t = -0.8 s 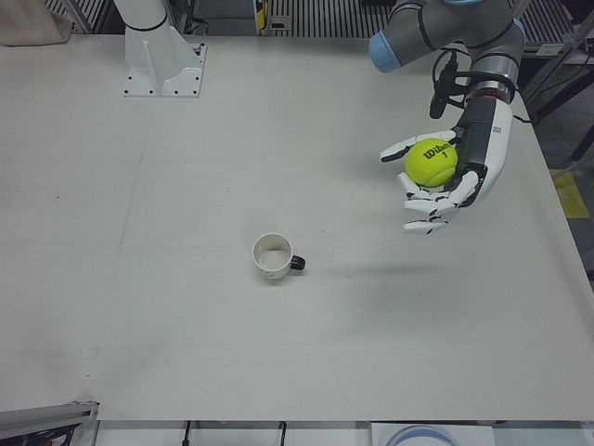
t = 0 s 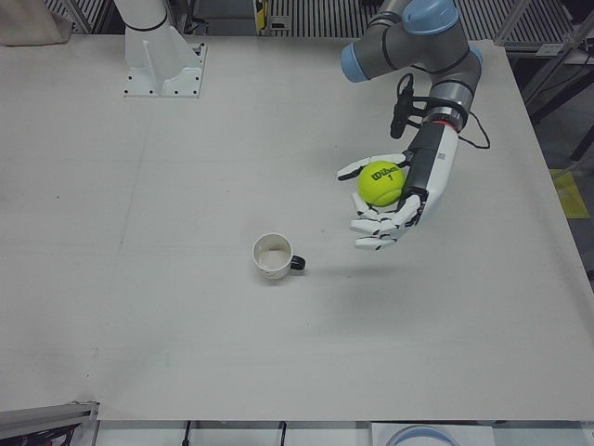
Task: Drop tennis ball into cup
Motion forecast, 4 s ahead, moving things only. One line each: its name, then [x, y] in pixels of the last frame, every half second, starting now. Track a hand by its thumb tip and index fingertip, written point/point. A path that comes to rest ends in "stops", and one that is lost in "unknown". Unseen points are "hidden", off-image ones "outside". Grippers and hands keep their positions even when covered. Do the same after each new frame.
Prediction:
yellow tennis ball: [381, 183] [326, 199] [286, 214] [274, 226] [270, 233] [269, 237] [269, 243] [269, 249] [269, 256]
five-fingered robot hand: [339, 176]/[355, 194] [292, 187]/[304, 209] [259, 199]/[268, 223] [251, 210]/[258, 237] [248, 210]/[254, 243] [248, 206]/[252, 245] [265, 196]/[269, 248] [295, 182]/[301, 250] [324, 168]/[332, 252]

